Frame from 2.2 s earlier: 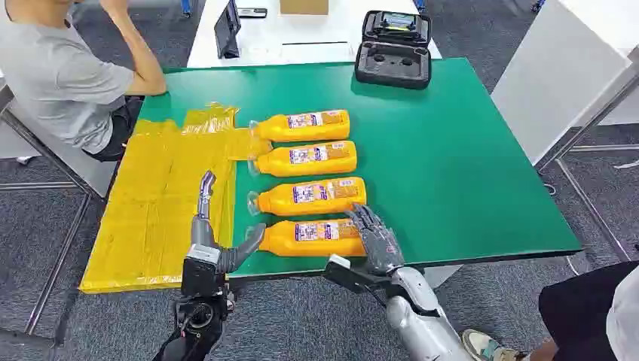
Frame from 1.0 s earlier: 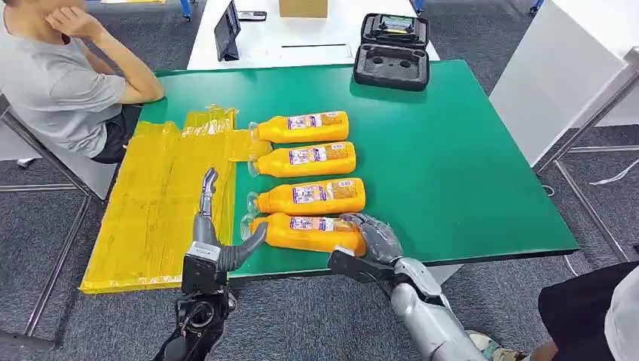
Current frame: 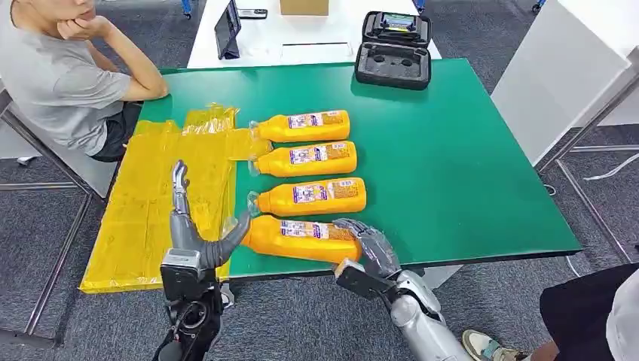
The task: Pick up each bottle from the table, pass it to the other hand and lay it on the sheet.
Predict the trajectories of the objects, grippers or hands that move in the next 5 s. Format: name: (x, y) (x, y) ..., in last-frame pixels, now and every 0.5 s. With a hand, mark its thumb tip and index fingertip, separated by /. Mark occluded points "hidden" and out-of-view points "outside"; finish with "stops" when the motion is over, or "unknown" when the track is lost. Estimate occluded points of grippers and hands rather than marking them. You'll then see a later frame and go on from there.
orange detergent bottle: (297, 239) (307, 223) (325, 194) (342, 166) (312, 177) (286, 194) (266, 209) (253, 213) (247, 216) (255, 217) (271, 210)
left robot hand: (247, 213)/(181, 162) (212, 199)/(122, 155) (237, 224)/(168, 179) (278, 255)/(238, 207) (286, 255)/(258, 200) (289, 250)/(257, 197) (289, 244)/(251, 195) (287, 240)/(258, 190) (281, 234)/(262, 184) (277, 231)/(256, 181) (271, 224)/(254, 182)
right robot hand: (341, 263)/(334, 222) (346, 255)/(350, 213) (356, 235)/(374, 194) (363, 214)/(396, 174) (344, 220)/(369, 174) (325, 233)/(342, 184) (311, 245)/(322, 194) (303, 249)/(310, 196) (297, 251)/(303, 197) (303, 252)/(311, 198) (314, 246)/(327, 196)

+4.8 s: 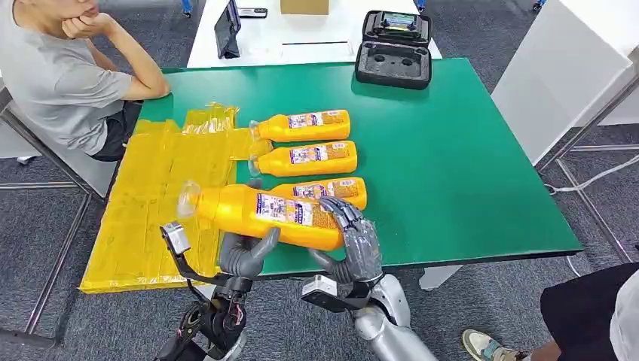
orange detergent bottle: (265, 216) (281, 201) (299, 186) (290, 177) (280, 176) (253, 188) (239, 197) (243, 199) (257, 190) (253, 192) (245, 195)
left robot hand: (276, 229)/(256, 180) (265, 216)/(251, 184) (264, 212)/(263, 184) (287, 225)/(258, 188) (298, 228)/(256, 188) (295, 223)/(262, 177) (290, 220)/(264, 170) (290, 220)/(263, 170) (279, 214)/(257, 169) (279, 215)/(257, 169) (288, 217)/(264, 169)
right robot hand: (310, 250)/(321, 198) (321, 239)/(337, 192) (326, 230)/(350, 188) (316, 224)/(343, 182) (309, 223)/(332, 179) (291, 236)/(310, 184) (284, 244)/(300, 188) (289, 243)/(304, 188) (295, 236)/(313, 187) (293, 239)/(309, 187) (284, 244)/(301, 191)

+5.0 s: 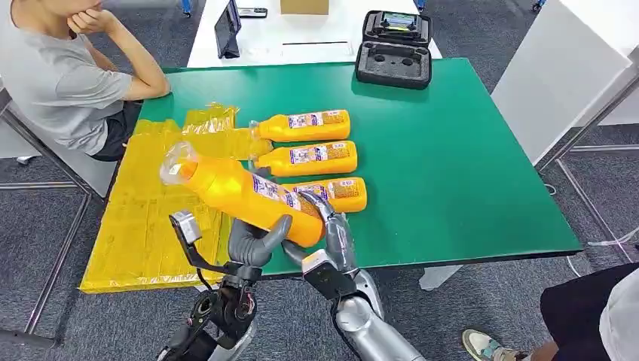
orange detergent bottle: (245, 195) (244, 195) (265, 183) (259, 187) (253, 190) (253, 190) (251, 189) (241, 185) (217, 175) (197, 167) (185, 162)
left robot hand: (288, 217)/(264, 169) (285, 215)/(260, 170) (284, 215)/(259, 170) (285, 214)/(259, 168) (285, 212)/(259, 166) (284, 209)/(257, 164) (282, 206)/(254, 162) (274, 202)/(242, 159) (255, 190)/(215, 153) (237, 180)/(192, 149) (224, 175)/(176, 146)
right robot hand: (284, 244)/(301, 191) (282, 244)/(299, 191) (298, 234)/(316, 185) (293, 236)/(312, 187) (290, 237)/(311, 187) (294, 236)/(328, 178) (297, 235)/(336, 175) (297, 233)/(338, 175) (285, 244)/(322, 183) (277, 255)/(309, 190) (276, 258)/(306, 193)

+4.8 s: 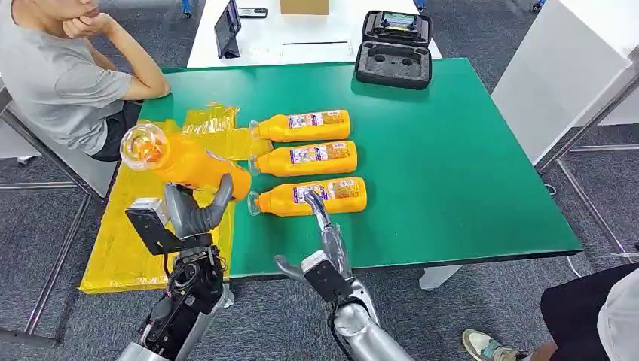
orange detergent bottle: (187, 164) (182, 161) (195, 161) (195, 158) (205, 156) (201, 154) (197, 153) (197, 157) (195, 164) (190, 171) (184, 178)
left robot hand: (228, 176)/(180, 147) (220, 175)/(170, 146) (217, 182)/(182, 139) (212, 182)/(180, 135) (208, 180)/(192, 132) (206, 178)/(193, 130) (204, 175)/(194, 129) (203, 179)/(195, 135) (200, 184)/(193, 143) (194, 190)/(188, 149) (186, 198)/(181, 157)

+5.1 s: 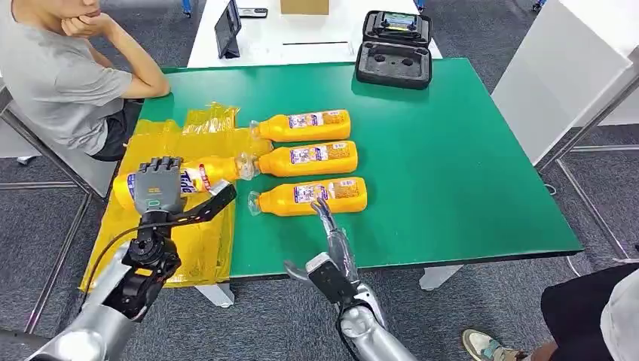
orange detergent bottle: (183, 179) (175, 182) (180, 194) (175, 201) (178, 202) (181, 206) (176, 210) (170, 208) (176, 216) (176, 214) (175, 210)
left robot hand: (184, 199)/(180, 159) (177, 203)/(175, 161) (182, 214)/(182, 173) (177, 220)/(178, 181) (179, 221)/(181, 182) (182, 225)/(185, 185) (178, 229)/(180, 189) (172, 227)/(173, 188) (179, 235)/(181, 195) (183, 234)/(183, 186) (185, 231)/(182, 180)

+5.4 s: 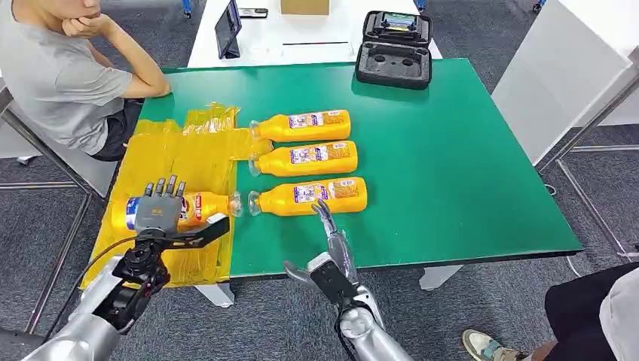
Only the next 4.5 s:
orange detergent bottle: (175, 210) (175, 208) (175, 206) (175, 206) (175, 206) (175, 206) (175, 206) (175, 206) (175, 206) (166, 154)
left robot hand: (186, 231)/(183, 182) (198, 231)/(200, 178) (219, 233)/(222, 178) (243, 230)/(227, 170) (239, 241)/(229, 179) (206, 256)/(203, 190) (227, 255)/(194, 185) (251, 258)/(216, 188) (276, 261)/(238, 190) (281, 269)/(243, 195)
right robot hand: (286, 263)/(315, 203) (286, 263)/(315, 203) (288, 262)/(316, 203) (288, 263)/(318, 204) (288, 268)/(321, 208) (310, 275)/(355, 218) (340, 263)/(398, 209) (351, 265)/(409, 213) (361, 267)/(419, 217) (369, 266)/(429, 218)
person's right hand: (78, 30)/(63, 22) (78, 30)/(63, 22) (78, 30)/(63, 22) (78, 30)/(63, 22) (78, 30)/(63, 22) (81, 27)/(67, 20) (131, 3)/(140, 0) (179, 83)/(182, 89) (228, 163)/(224, 179) (191, 138)/(180, 158)

